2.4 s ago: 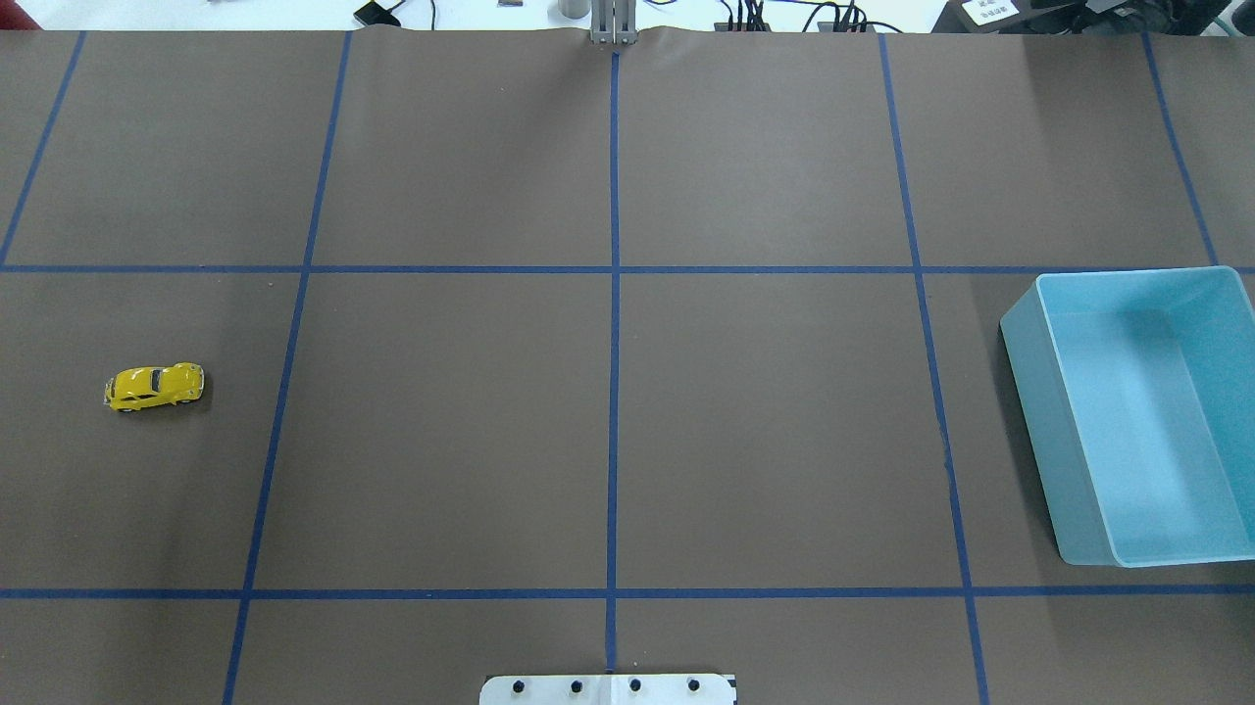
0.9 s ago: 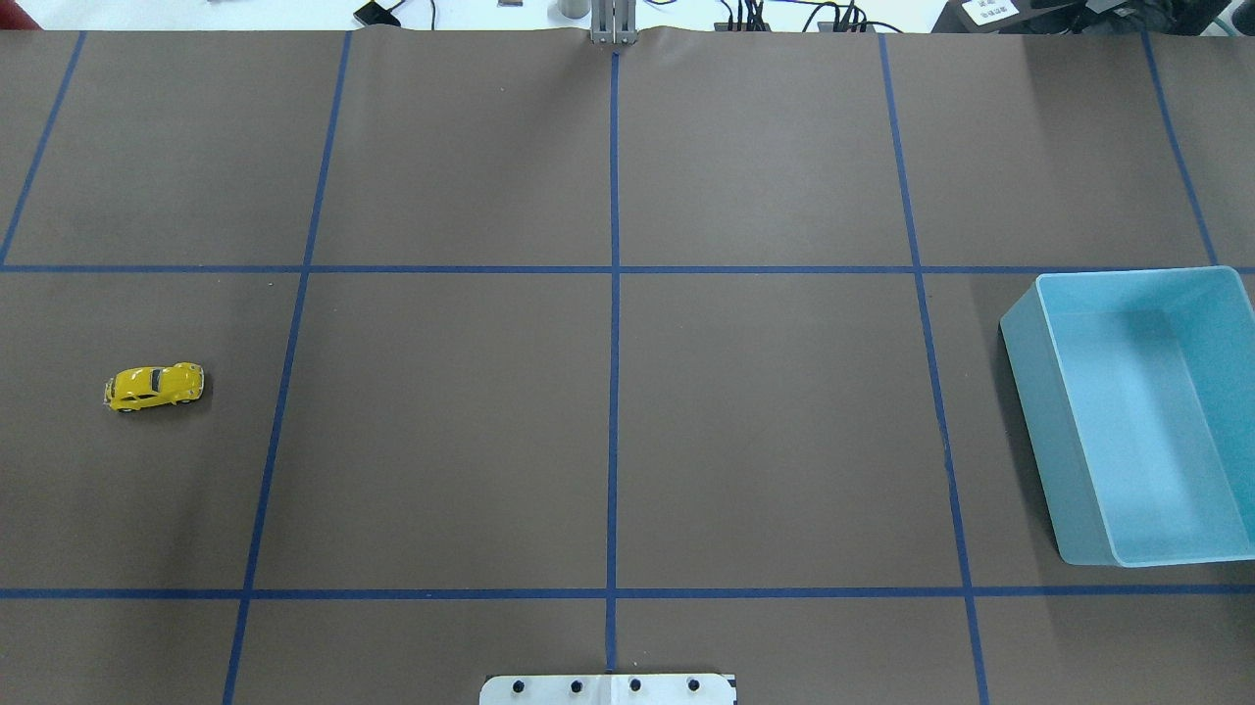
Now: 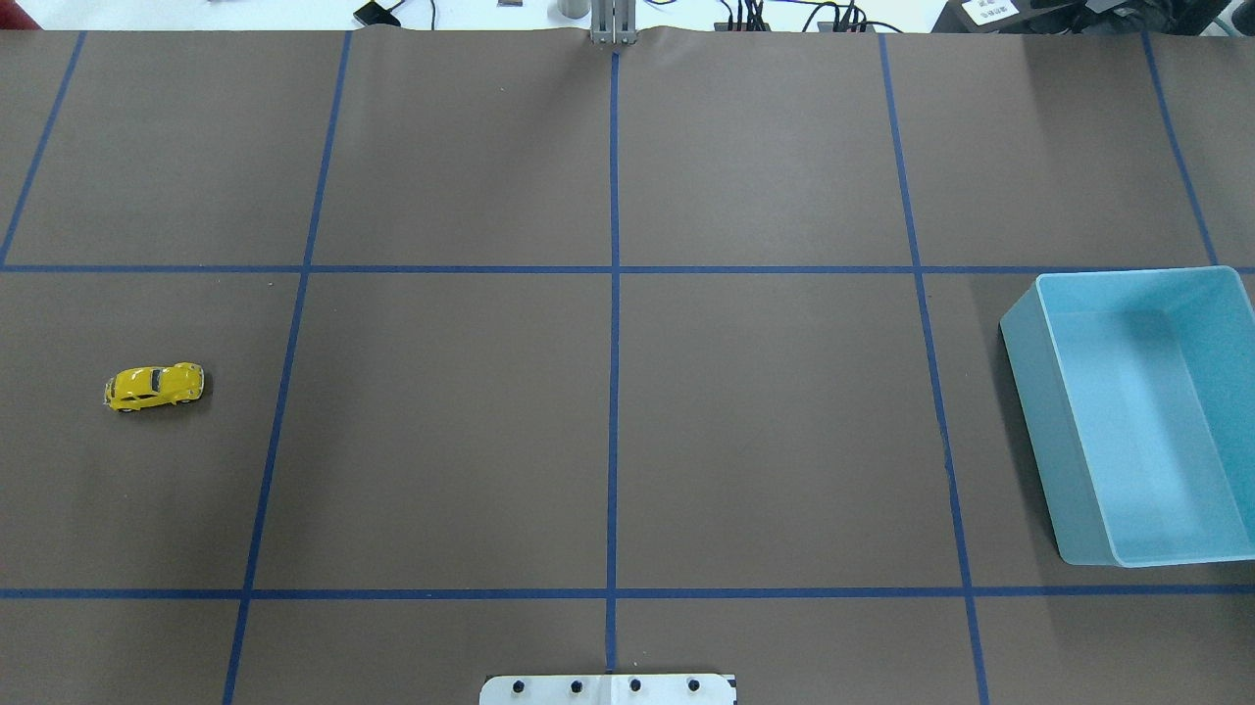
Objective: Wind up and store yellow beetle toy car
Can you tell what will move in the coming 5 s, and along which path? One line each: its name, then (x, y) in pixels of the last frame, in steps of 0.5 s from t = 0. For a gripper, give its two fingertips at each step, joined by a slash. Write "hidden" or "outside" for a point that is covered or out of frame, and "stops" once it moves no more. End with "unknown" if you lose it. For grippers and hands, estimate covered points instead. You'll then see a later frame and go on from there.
robot's left gripper: outside outside outside/(28, 373) (31, 334)/(40, 408) (36, 342)/(13, 422) (47, 329)/(22, 407) (73, 311)/(49, 385) (89, 302)/(68, 374) (114, 316)/(95, 385) (139, 343)/(118, 411) (138, 352)/(118, 420)

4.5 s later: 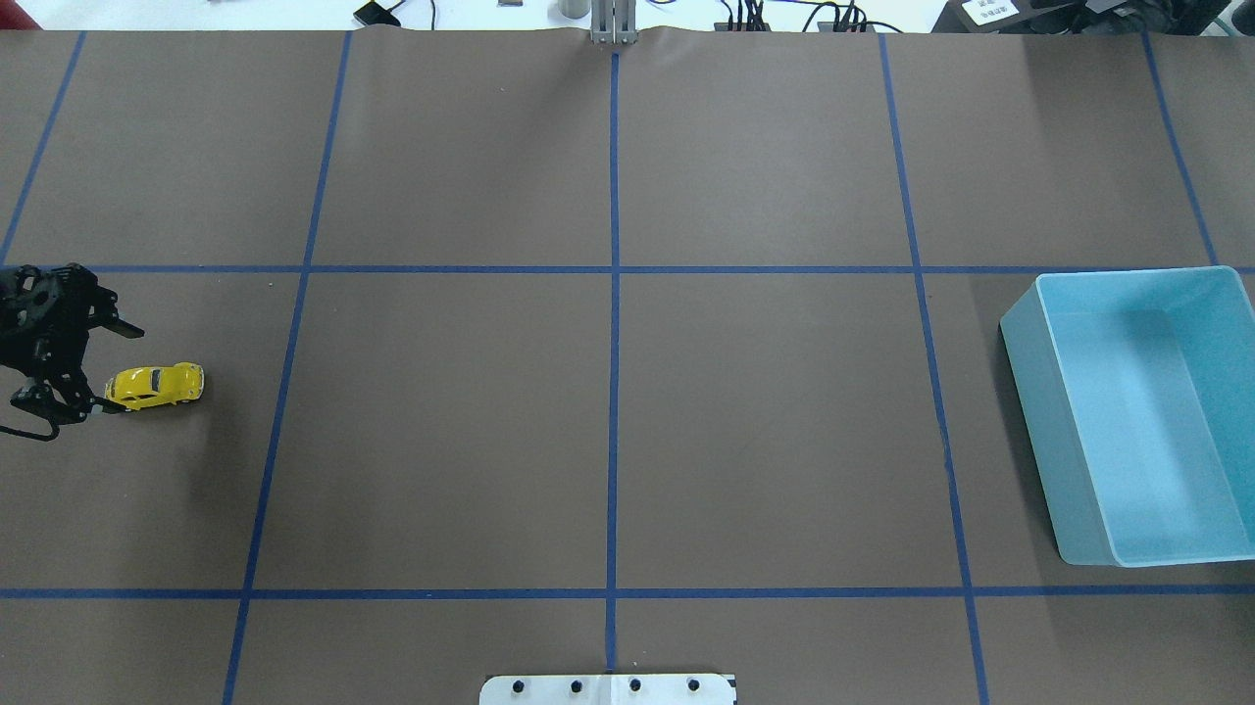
yellow beetle toy car: (155, 386) (155, 386) (155, 386) (155, 386) (154, 379) (153, 373) (170, 356) (211, 337) (309, 372) (327, 396) (316, 401)
robot's left gripper: (139, 342)/(118, 411) (137, 351)/(117, 419) (144, 357)/(127, 422) (144, 362)/(129, 419) (145, 369)/(133, 414) (143, 370)/(135, 402) (156, 346)/(148, 379) (244, 332)/(234, 366) (310, 363)/(299, 396) (320, 387)/(309, 420) (308, 392)/(296, 425)

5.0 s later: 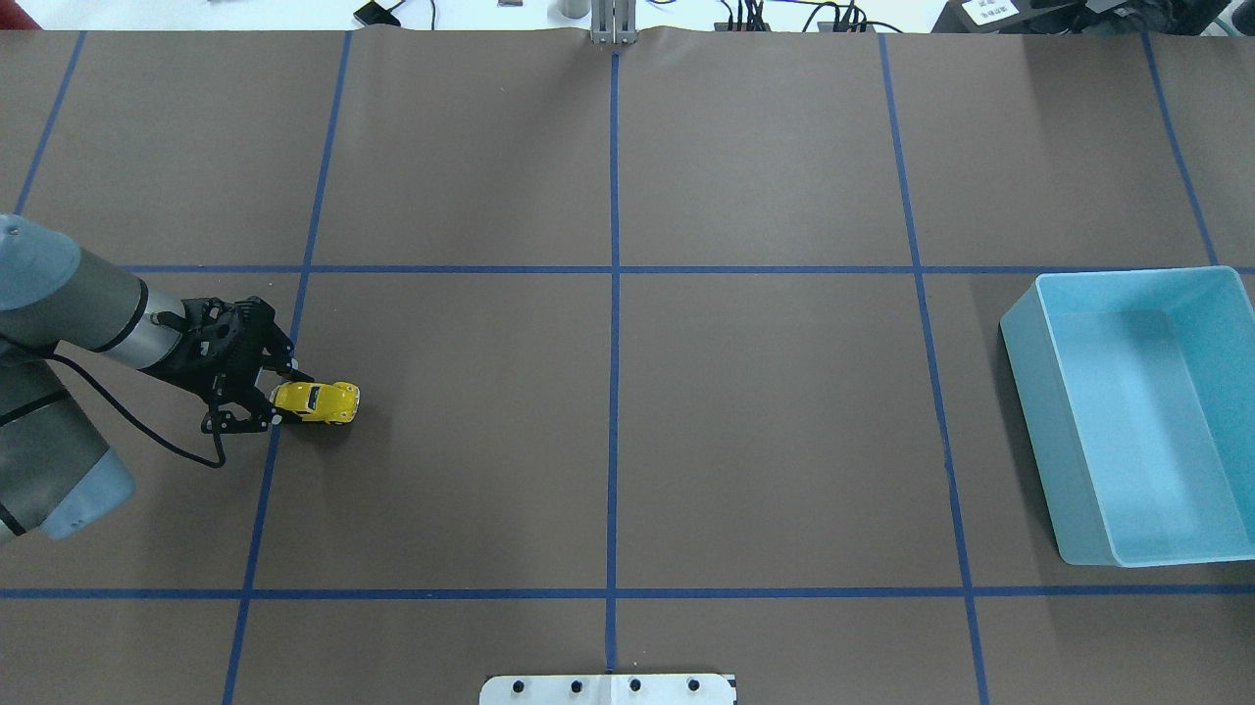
yellow beetle toy car: (316, 401) (309, 404) (303, 405) (294, 406) (285, 407) (275, 406) (264, 405) (257, 405) (248, 407) (240, 409) (255, 409)
robot's left gripper: (308, 392)/(296, 425) (300, 395)/(289, 427) (294, 395)/(282, 427) (284, 398)/(273, 430) (277, 398)/(266, 430) (263, 394)/(252, 427) (255, 396)/(244, 429) (247, 396)/(237, 429) (236, 397)/(225, 429) (231, 398)/(220, 430) (230, 386)/(212, 437)

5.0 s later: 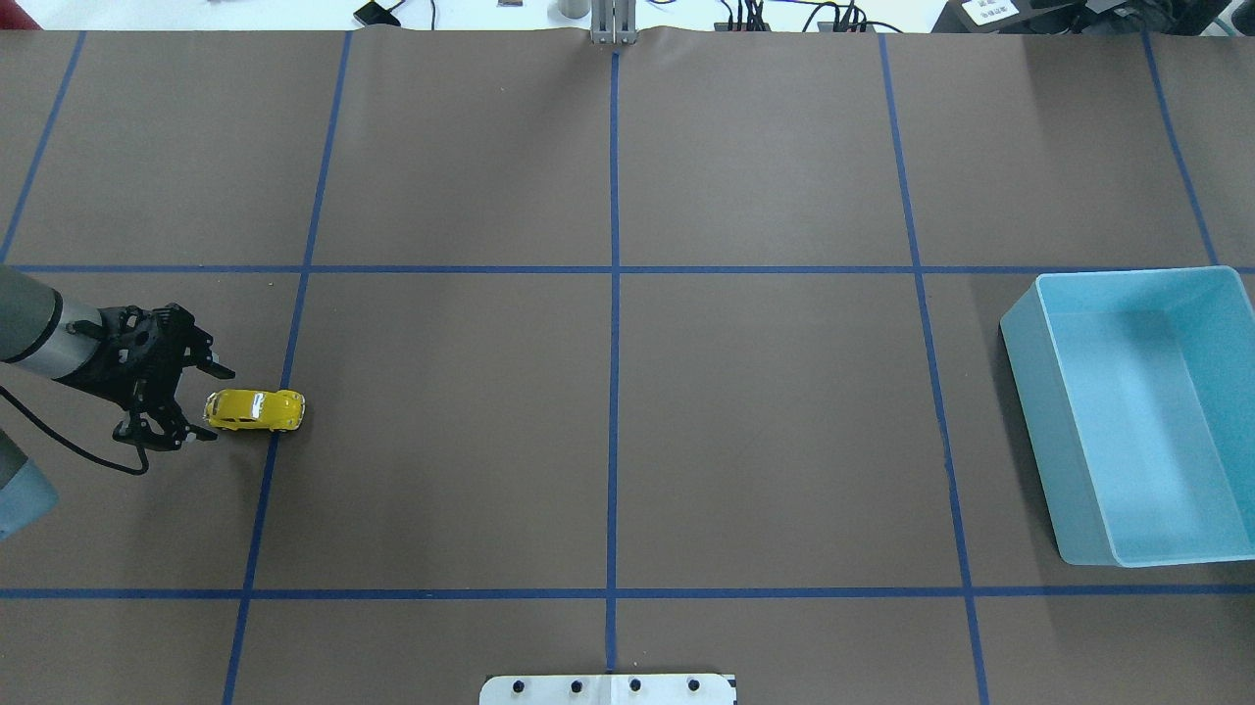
yellow beetle toy car: (255, 409) (406, 411) (485, 412) (559, 413) (577, 413) stops
robot's left gripper: (230, 386)/(212, 437) (227, 374)/(204, 443) (219, 362)/(197, 431) (202, 341)/(184, 410) (142, 309)/(134, 376) outside outside outside outside outside outside
robot's right gripper: outside outside outside outside outside outside outside (1202, 225)/(1238, 166) (1023, 252)/(1041, 184) (938, 276)/(944, 203) (904, 259)/(898, 178)

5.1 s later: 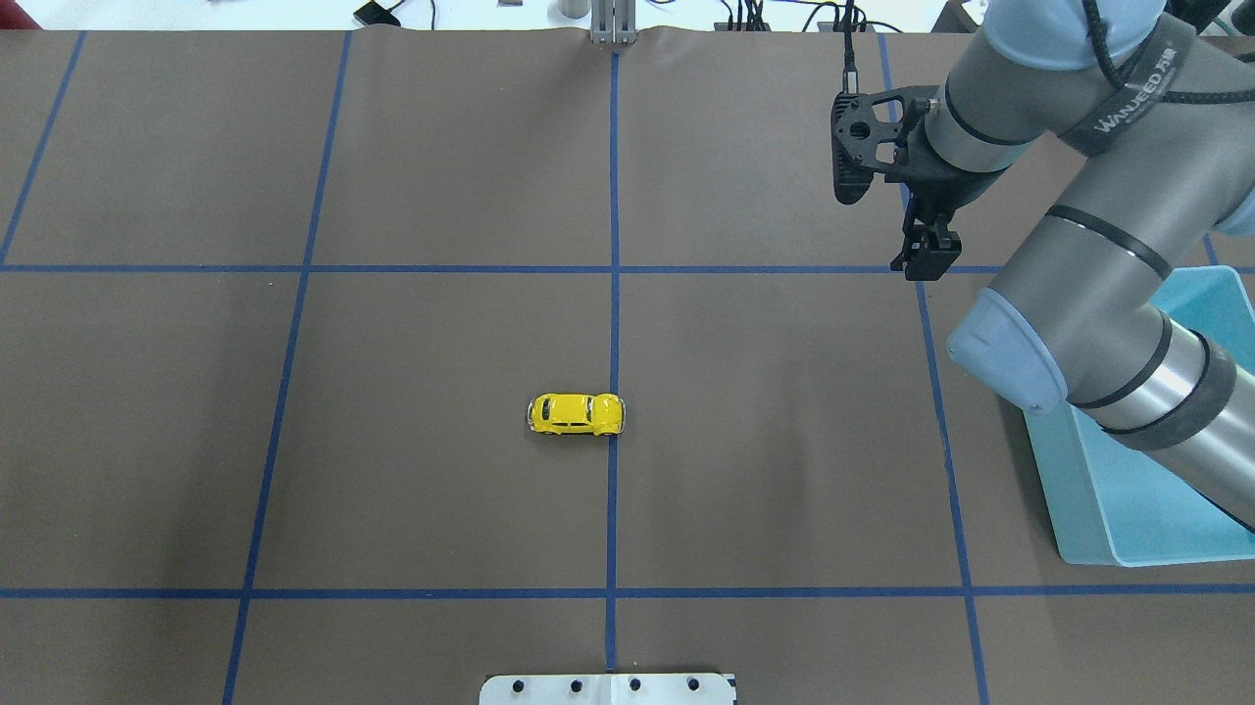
robot's right gripper: (900, 262)/(894, 181) (891, 264)/(889, 180) (867, 301)/(860, 219) (819, 337)/(806, 255) (698, 342)/(689, 265) (608, 390)/(608, 317) (608, 439)/(607, 366) (610, 452)/(610, 380) (611, 466)/(611, 396) (611, 465)/(612, 397) (610, 440)/(613, 373)

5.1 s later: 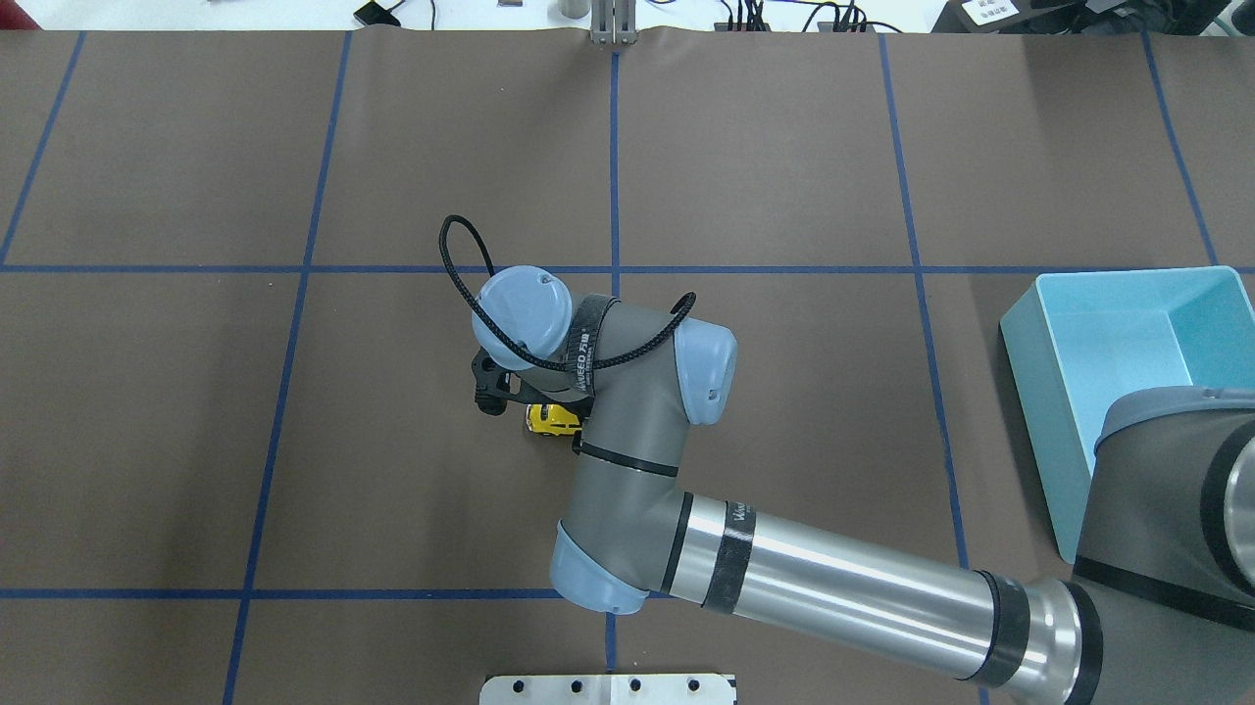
yellow beetle toy car: (577, 413) (574, 412) (572, 410) (586, 373) (708, 263) (913, 198) (1117, 237) (1147, 277) (1128, 315) (1112, 351) (1114, 352)
robot's right gripper: (608, 434)/(612, 367) (592, 436)/(599, 370) (587, 435)/(593, 386) (595, 404)/(600, 366) (700, 273)/(710, 236) (920, 222)/(932, 188) (1137, 251)/(1154, 220) (1210, 318)/(1229, 290) (1195, 341)/(1213, 314) (1188, 348)/(1216, 299) (1248, 312)/outside

